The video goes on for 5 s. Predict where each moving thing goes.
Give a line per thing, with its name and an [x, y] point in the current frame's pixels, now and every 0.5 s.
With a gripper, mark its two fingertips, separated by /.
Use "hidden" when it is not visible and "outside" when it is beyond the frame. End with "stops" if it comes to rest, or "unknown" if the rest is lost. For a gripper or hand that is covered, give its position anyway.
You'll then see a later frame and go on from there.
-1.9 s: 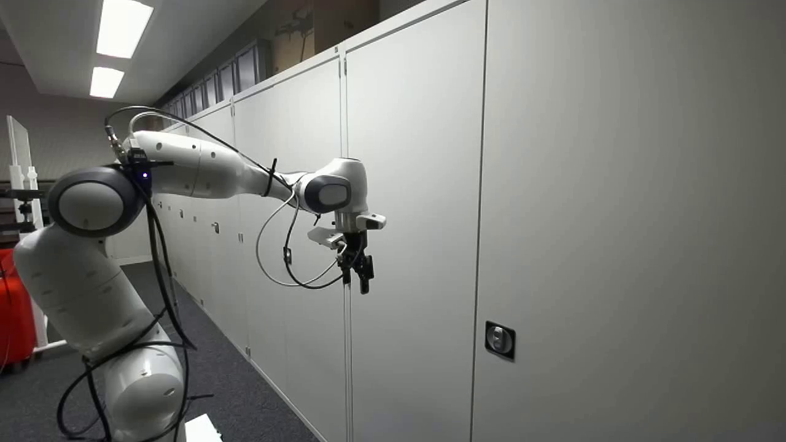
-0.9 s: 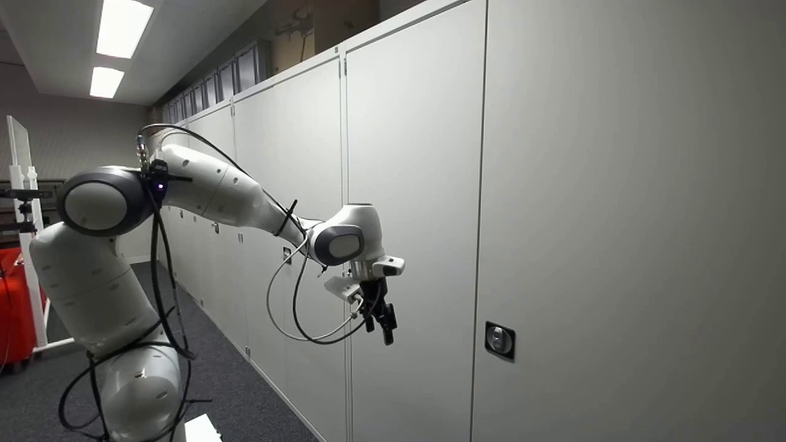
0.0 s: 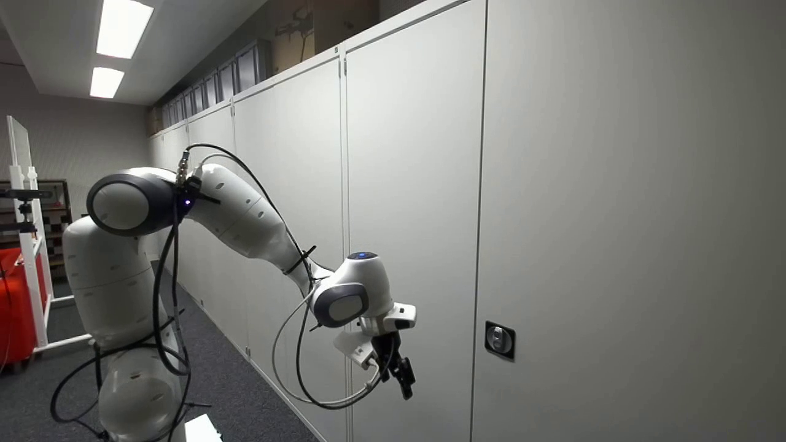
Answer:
gripper: [409, 396]/[388, 381] [424, 423]/[402, 405] [429, 413]/[406, 397] [439, 394]/[415, 379] [459, 395]/[434, 378] [477, 392]/[451, 375] [484, 388]/[457, 372] [490, 370]/[464, 355] stops

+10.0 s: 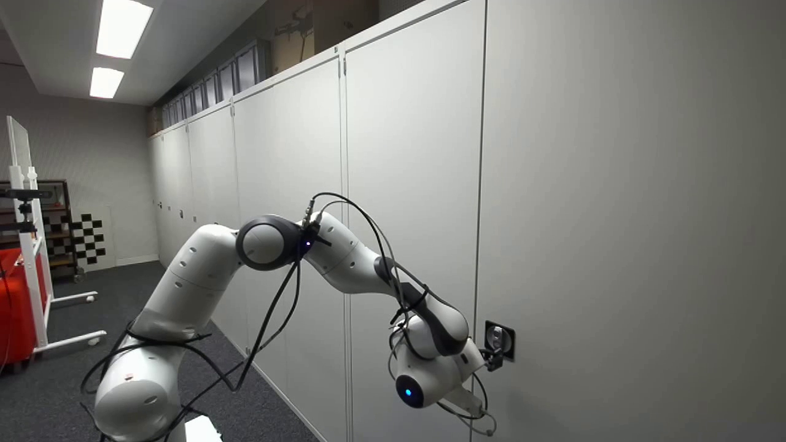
gripper: [498, 352]/[469, 341] [497, 350]/[469, 340] [502, 348]/[473, 337] [504, 343]/[476, 333] [503, 342]/[481, 334] [506, 342]/[480, 334] [502, 338]/[488, 333] [503, 339]/[488, 334] [502, 343]/[482, 336] [501, 343]/[491, 339] [501, 343]/[491, 339]

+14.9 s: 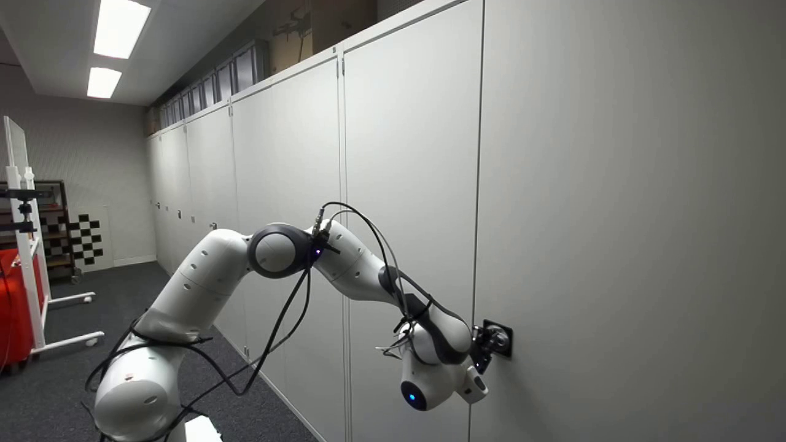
grey cabinet door: [631, 246] [631, 246] [631, 246] [631, 246] [628, 247] [626, 248] [624, 249] [622, 250] [620, 251] stops
gripper: [494, 343]/[493, 333] [493, 343]/[494, 333] [493, 343]/[494, 333] [493, 343]/[494, 333] [489, 346]/[490, 337] [485, 348]/[486, 339] [483, 350]/[483, 340] [480, 352]/[480, 342] [477, 355]/[478, 346] [475, 360]/[475, 350] [472, 365]/[472, 354]

